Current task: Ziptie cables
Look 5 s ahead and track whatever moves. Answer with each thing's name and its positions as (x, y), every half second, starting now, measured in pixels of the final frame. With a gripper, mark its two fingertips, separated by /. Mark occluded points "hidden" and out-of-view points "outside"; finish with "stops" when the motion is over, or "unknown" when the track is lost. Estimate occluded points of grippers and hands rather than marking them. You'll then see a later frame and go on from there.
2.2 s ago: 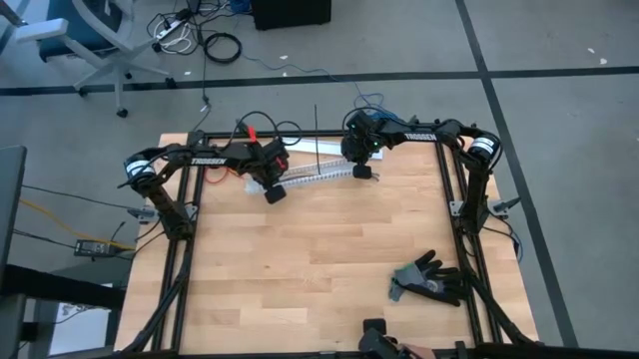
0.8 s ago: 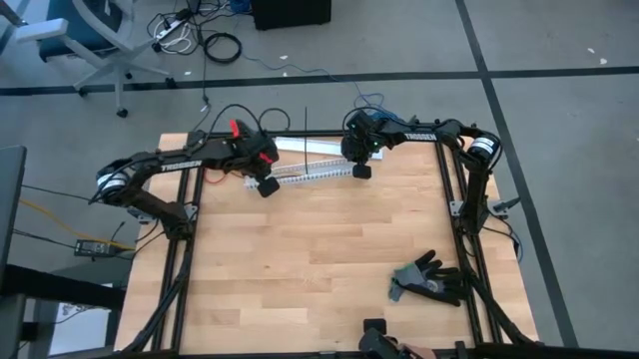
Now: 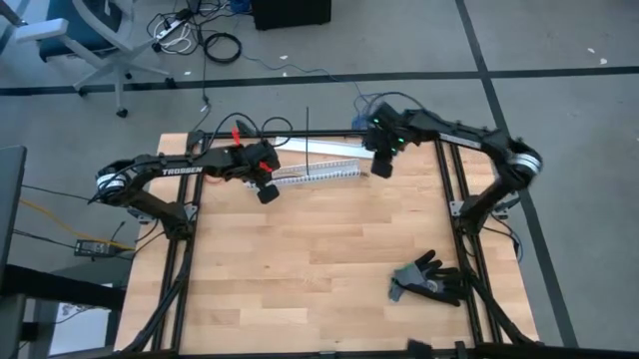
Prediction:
slotted wire duct with zip-tied cables: (303, 175) (303, 175) (303, 175) (303, 180) (309, 196) (316, 209) (314, 212) (316, 215) (320, 219) stops
robot's left gripper: (270, 176)/(271, 176) (277, 169)/(277, 170) (265, 149)/(266, 149) (261, 172)/(261, 173) (279, 213)/(279, 213) (300, 224)/(300, 224) (292, 224)/(292, 224) (310, 229)/(310, 229) (331, 225)/(331, 225) (315, 206)/(315, 206) (279, 186)/(279, 187)
robot's right gripper: (372, 159)/(374, 153) (388, 204)/(389, 202) (361, 199)/(361, 199) (345, 188)/(345, 188) (355, 174)/(355, 174) (349, 174)/(349, 174) (330, 175)/(330, 175) (312, 188)/(312, 188) (309, 204)/(309, 204) (322, 184)/(322, 184) (364, 173)/(364, 173)

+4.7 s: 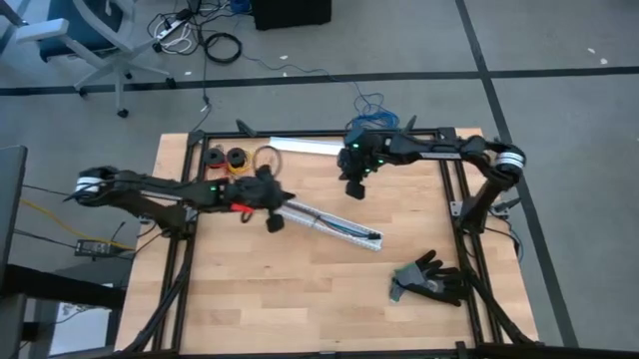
long white duct cover: (321, 148) (321, 148) (321, 148) (321, 148) (321, 148) (329, 161) (323, 177) (324, 192) (318, 206) (326, 185) (329, 181)
robot's left gripper: (295, 196)/(295, 196) (277, 178)/(277, 178) (275, 157)/(275, 157) (278, 157)/(278, 157) (278, 157)/(278, 157) (278, 158)/(278, 158) (277, 164)/(277, 165) (278, 165)/(278, 165) (277, 169)/(277, 169) (274, 174)/(274, 174) (273, 176)/(273, 176)
robot's right gripper: (337, 179)/(337, 179) (371, 169)/(371, 169) (361, 156)/(363, 152) (356, 155)/(357, 150) (363, 160)/(363, 159) (366, 173)/(366, 173) (361, 182)/(361, 182) (357, 199)/(357, 199) (348, 217)/(348, 217) (356, 212)/(356, 212) (359, 190)/(361, 187)

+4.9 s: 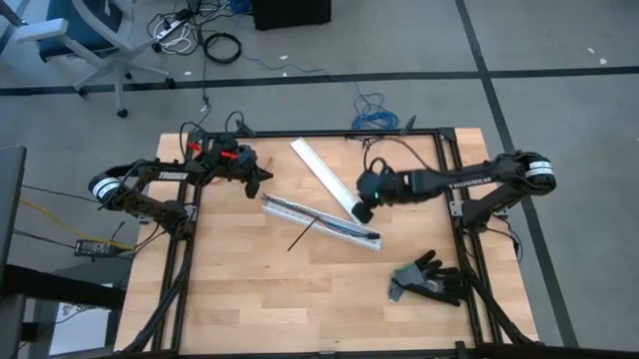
long white duct cover: (329, 181) (329, 181) (329, 181) (327, 176) (325, 172) (324, 172) (323, 175) (324, 182) (326, 185) (321, 183) (316, 182)
robot's left gripper: (273, 176)/(273, 176) (275, 178)/(275, 178) (278, 182)/(278, 183) (281, 186)/(281, 186) (283, 178)/(284, 179) (286, 185)/(289, 187) (297, 186)/(297, 190) (308, 173)/(306, 180) (299, 156)/(298, 165) stops
robot's right gripper: (358, 194)/(359, 193) (357, 185)/(362, 180) (350, 196)/(354, 190) (348, 191)/(349, 191) (347, 174)/(347, 174) (346, 173)/(346, 173) (345, 176)/(345, 176) (344, 187)/(344, 187) (346, 187)/(346, 187) (351, 196)/(352, 193) (353, 201)/(355, 196)

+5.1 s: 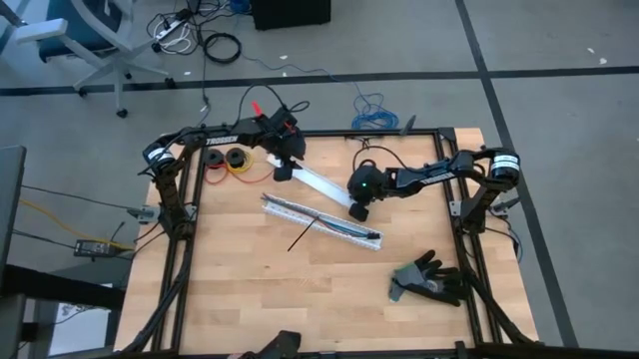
slotted wire duct with zip-tied cables: (321, 221) (321, 221) (321, 221) (321, 221) (321, 221) (321, 221) (321, 221) (321, 221) (321, 221) (305, 218) (266, 206)
long white duct cover: (316, 182) (316, 182) (313, 181) (311, 181) (308, 178) (314, 177) (329, 180) (339, 175) (327, 168) (310, 163) (293, 156)
robot's left gripper: (303, 159)/(301, 168) (299, 163)/(298, 171) (300, 168)/(299, 176) (300, 169)/(300, 176) (296, 176)/(296, 177) (295, 173)/(295, 174) (309, 173)/(308, 174) (320, 169)/(319, 170) (307, 167)/(307, 168) (293, 162)/(293, 163) (276, 153)/(276, 155)
robot's right gripper: (354, 200)/(355, 198) (355, 187)/(355, 187) (351, 183)/(351, 183) (348, 181)/(348, 181) (348, 179)/(348, 179) (355, 172)/(355, 170) (388, 186)/(390, 184) (388, 220)/(389, 220) (387, 238)/(387, 238) (365, 233)/(365, 233) (327, 208)/(327, 208)

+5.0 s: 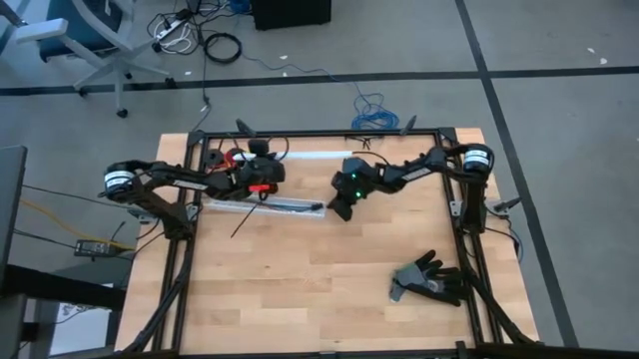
long white duct cover: (293, 156) (309, 168) (336, 191) (353, 202) (351, 203) (357, 217) (363, 222) (365, 226) (358, 226) stops
robot's left gripper: (276, 153)/(276, 155) (292, 164)/(293, 166) (318, 185)/(318, 187) (335, 195)/(335, 196) (332, 191)/(332, 192) (341, 201)/(341, 202) (351, 207)/(351, 208) (354, 205)/(353, 206) (350, 194)/(350, 196) (343, 195)/(342, 197) (340, 197)/(338, 199)
robot's right gripper: (327, 208)/(327, 208) (353, 203)/(353, 203) (385, 211)/(385, 211) (405, 235)/(405, 235) (411, 225)/(411, 225) (395, 201)/(395, 201) (373, 209)/(373, 208) (363, 215)/(362, 214) (359, 215)/(359, 215) (363, 216)/(363, 216) (364, 211)/(364, 211)

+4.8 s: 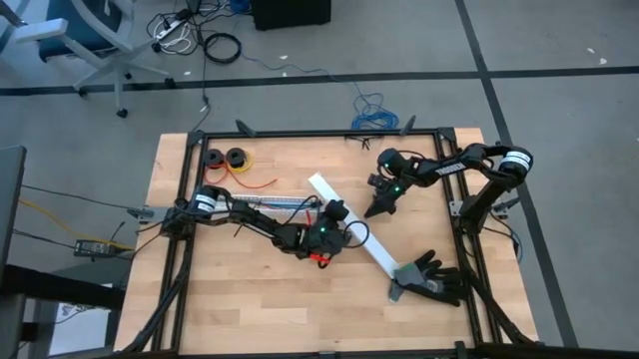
robot's left gripper: (343, 199)/(342, 201) (339, 196)/(338, 198) (346, 202)/(344, 207) (341, 201)/(337, 207) (335, 223)/(332, 232) (325, 218)/(325, 228) (303, 200)/(306, 209) (297, 182)/(299, 192) (293, 189)/(295, 198) (285, 176)/(287, 185) (283, 176)/(284, 185)
robot's right gripper: (366, 217)/(366, 217) (373, 199)/(373, 199) (372, 201)/(372, 201) (373, 203)/(373, 203) (373, 204)/(373, 204) (366, 211)/(366, 211) (363, 217)/(363, 217) (352, 191)/(352, 191) (337, 198)/(341, 192) (332, 202)/(340, 189) (332, 202)/(343, 188)

